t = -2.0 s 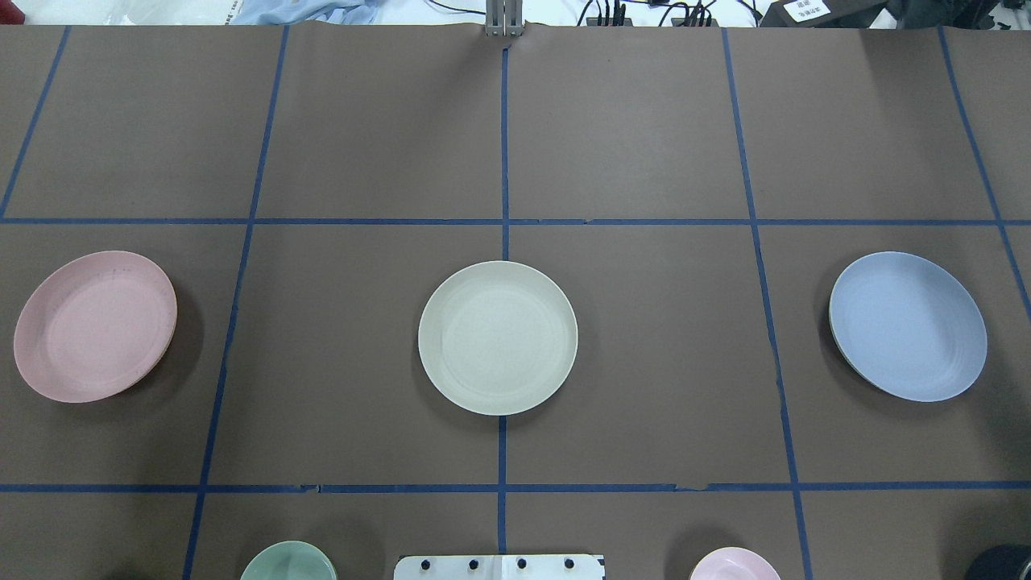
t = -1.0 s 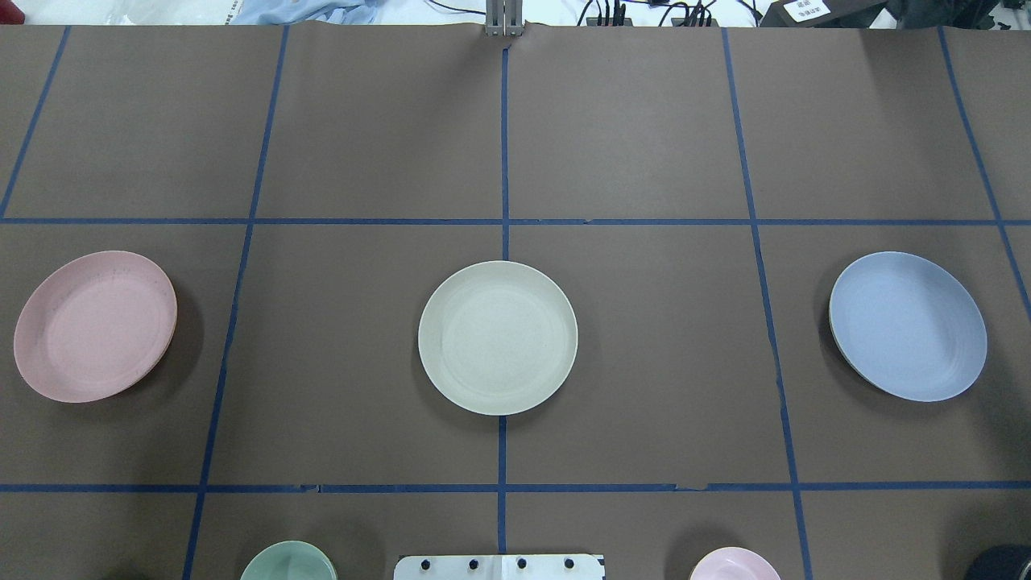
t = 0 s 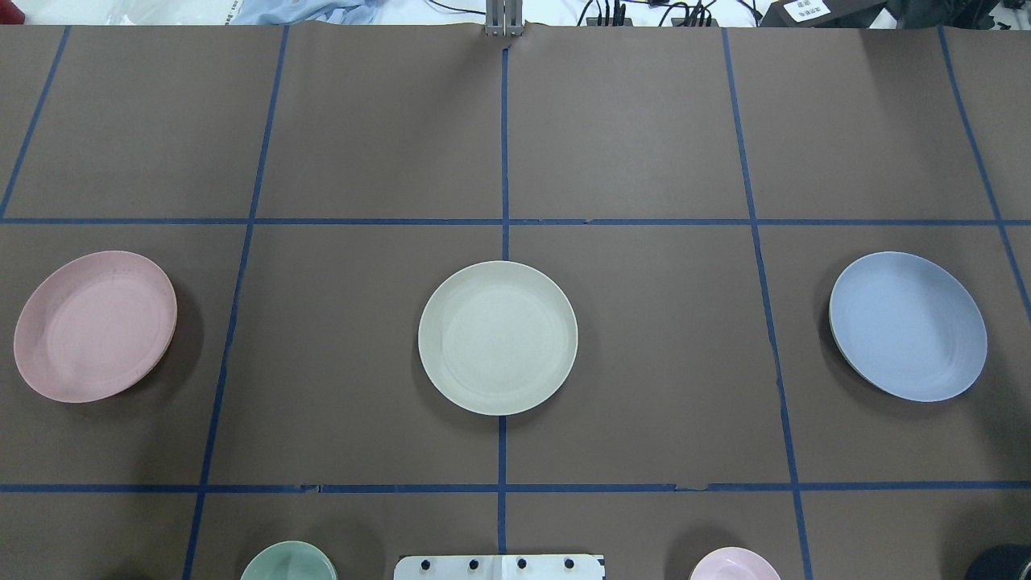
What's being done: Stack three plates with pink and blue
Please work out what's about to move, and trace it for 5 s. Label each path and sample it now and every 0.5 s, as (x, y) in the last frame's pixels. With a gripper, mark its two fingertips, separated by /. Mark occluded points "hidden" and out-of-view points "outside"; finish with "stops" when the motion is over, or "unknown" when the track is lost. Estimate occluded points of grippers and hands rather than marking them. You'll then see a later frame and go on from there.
pink plate: (95, 325) (95, 325) (95, 325) (95, 325) (95, 325) (87, 331) (109, 351) (169, 315) (252, 281) (350, 293) (448, 305)
robot's left gripper: outside outside outside outside/(34, 307) (14, 318)/(56, 330) (38, 332)/(45, 334) (56, 343)/(59, 343) (91, 320)/(94, 320) (201, 289)/(203, 288) (375, 313)/(378, 312) (424, 326)/(427, 325)

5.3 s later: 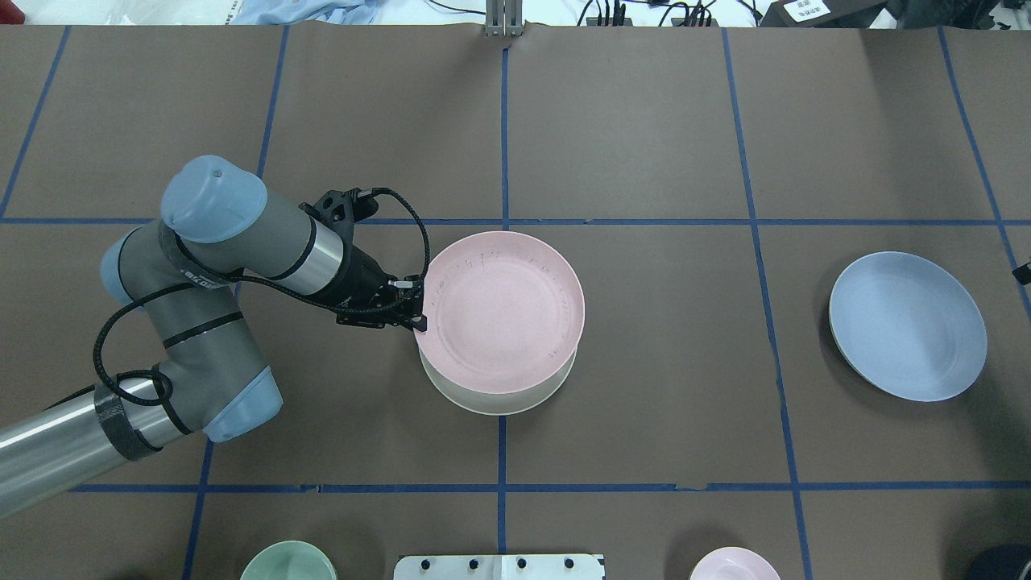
pink plate: (499, 311) (503, 326) (504, 335) stops
blue plate: (909, 325) (909, 325) (909, 325) (909, 325) (909, 325) (909, 325) (909, 325) (904, 322) (881, 302) (800, 265) (668, 273)
robot's left gripper: (425, 329)/(429, 328) (429, 353)/(446, 349) (416, 339)/(457, 328) (408, 320)/(450, 307) (405, 316)/(447, 303) (404, 314)/(446, 301) (403, 312)/(445, 299) (403, 312)/(445, 299) (403, 310)/(446, 297) (380, 316)/(423, 303) (323, 297)/(366, 289)
robot's right gripper: outside outside outside (1029, 286)/outside (1005, 300)/outside (976, 299)/(1021, 294) (957, 304)/(1000, 298) (961, 308)/(980, 306) (960, 300)/(964, 299) (901, 267)/(904, 268) (730, 286)/(733, 287)

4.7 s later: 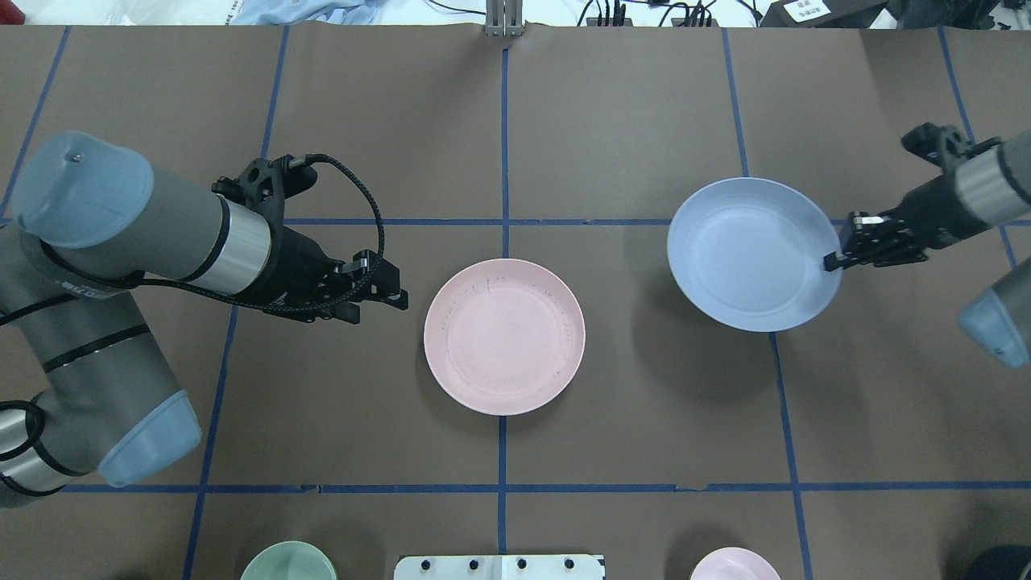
blue plate: (754, 255) (615, 284) (554, 307) (506, 328) stops
robot's left gripper: (363, 315)/(407, 302) (296, 284)/(337, 277) (281, 274)/(322, 268) (280, 274)/(322, 268) (279, 275)/(321, 268) (249, 268)/(292, 266) (108, 232)/(150, 245) outside outside outside outside
robot's right gripper: (838, 267)/(841, 268) (684, 307)/(687, 308) (618, 347)/(620, 349) (578, 354)/(582, 356) (568, 347)/(600, 361) (632, 307)/(686, 332) (858, 271)/(917, 280) outside outside outside outside

